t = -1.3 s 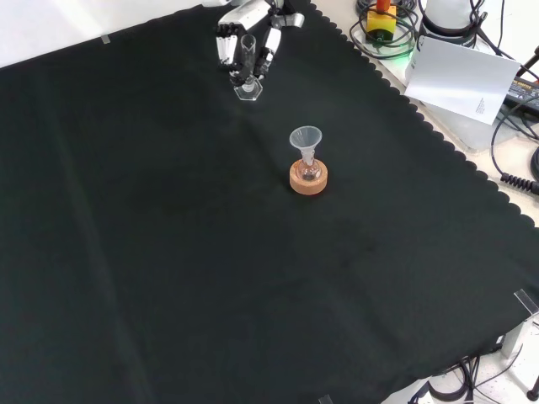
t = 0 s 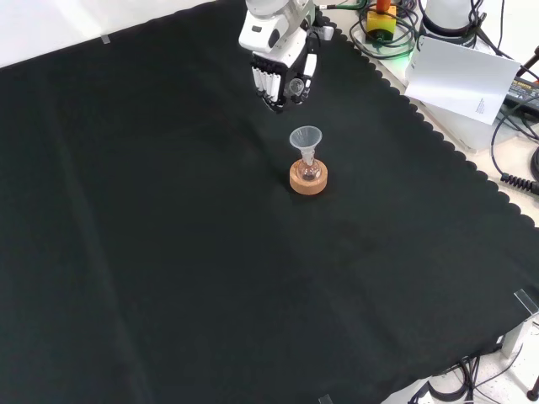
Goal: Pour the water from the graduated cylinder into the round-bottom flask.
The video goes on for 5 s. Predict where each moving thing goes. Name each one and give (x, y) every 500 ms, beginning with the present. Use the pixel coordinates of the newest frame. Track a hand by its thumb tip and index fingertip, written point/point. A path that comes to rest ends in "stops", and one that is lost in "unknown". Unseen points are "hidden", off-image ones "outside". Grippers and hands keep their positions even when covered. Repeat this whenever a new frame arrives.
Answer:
five-fingered robot hand: (297, 100)/(280, 104) (301, 100)/(284, 107) (299, 100)/(281, 108) (298, 101)/(280, 109) (300, 102)/(281, 111) (300, 102)/(282, 112) (297, 101)/(280, 112) (299, 101)/(281, 112) (302, 102)/(284, 113) stops

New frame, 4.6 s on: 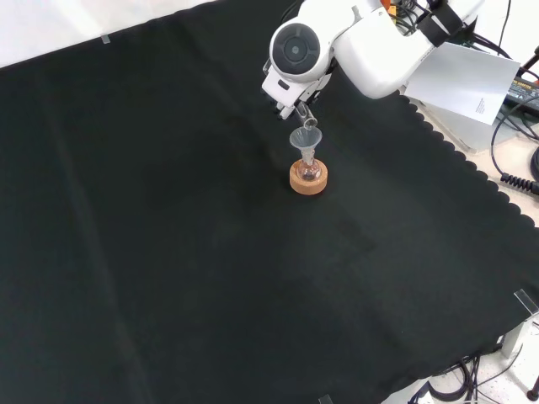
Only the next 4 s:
clear graduated cylinder: (292, 96) (291, 93) (290, 91) (290, 90) (290, 89) (292, 91) (291, 89) (292, 92) (286, 85)
five-fingered robot hand: (305, 102)/(287, 113) (303, 98)/(286, 109) (302, 97)/(285, 108) (302, 96)/(285, 107) (302, 95)/(285, 106) (304, 97)/(287, 109) (303, 95)/(285, 107) (304, 98)/(287, 110) (299, 91)/(280, 102)

